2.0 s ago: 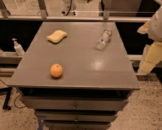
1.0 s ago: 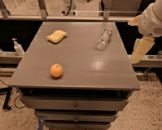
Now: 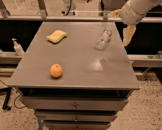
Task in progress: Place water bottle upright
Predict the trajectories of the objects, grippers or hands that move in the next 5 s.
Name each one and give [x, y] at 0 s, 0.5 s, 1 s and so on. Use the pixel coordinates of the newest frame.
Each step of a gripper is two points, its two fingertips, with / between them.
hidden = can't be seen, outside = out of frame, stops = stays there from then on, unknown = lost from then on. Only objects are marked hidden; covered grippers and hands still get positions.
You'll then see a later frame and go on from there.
robot gripper with yellow fingers: [108, 15]/[125, 46] [107, 14]/[125, 45] [105, 14]/[125, 42] [102, 15]/[124, 40] [98, 19]/[122, 39] [95, 20]/[120, 38] [93, 23]/[119, 36] [94, 25]/[120, 37] [95, 26]/[120, 38] [95, 28]/[118, 39] [95, 30]/[115, 40]

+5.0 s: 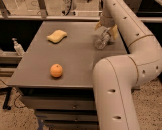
clear plastic water bottle: [104, 39] [101, 38] [100, 37] [100, 33] [101, 33] [101, 34] [100, 33] [99, 33] [97, 33] [97, 31] [96, 30]
robot gripper with yellow fingers: [95, 30]/[115, 40] [98, 33]/[109, 40] [98, 32]/[107, 38] [99, 29]/[108, 36] [99, 28]/[108, 37] [98, 29]/[106, 39] [97, 27]/[106, 38] [95, 25]/[103, 36] [93, 22]/[100, 34] [92, 19]/[98, 30] [91, 19]/[97, 29]

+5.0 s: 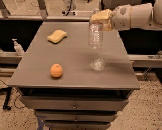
clear plastic water bottle: [96, 30] [95, 27] [92, 23] [91, 22] [92, 23] [93, 24] [93, 23] [93, 25] [96, 30] [98, 34] [100, 39]
robot gripper with yellow fingers: [91, 19]/[97, 29] [91, 17]/[96, 26] [87, 16]/[91, 20] [85, 17]/[90, 17] [87, 20]/[92, 17] [89, 23]/[94, 17] [88, 24]/[93, 16] [89, 26]/[94, 18] [92, 32]/[97, 24] [94, 36]/[99, 27] [96, 41]/[101, 32]

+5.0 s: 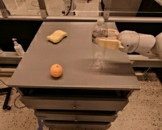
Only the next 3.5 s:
clear plastic water bottle: [100, 39] [100, 43] [100, 45] [100, 46] [100, 48] stops
robot gripper with yellow fingers: [96, 41]/[101, 32] [96, 44]/[101, 35] [96, 46]/[102, 38] [97, 48]/[102, 38] [97, 51]/[102, 39] [103, 60]/[104, 35] [106, 63]/[105, 32] [120, 58]/[116, 26]

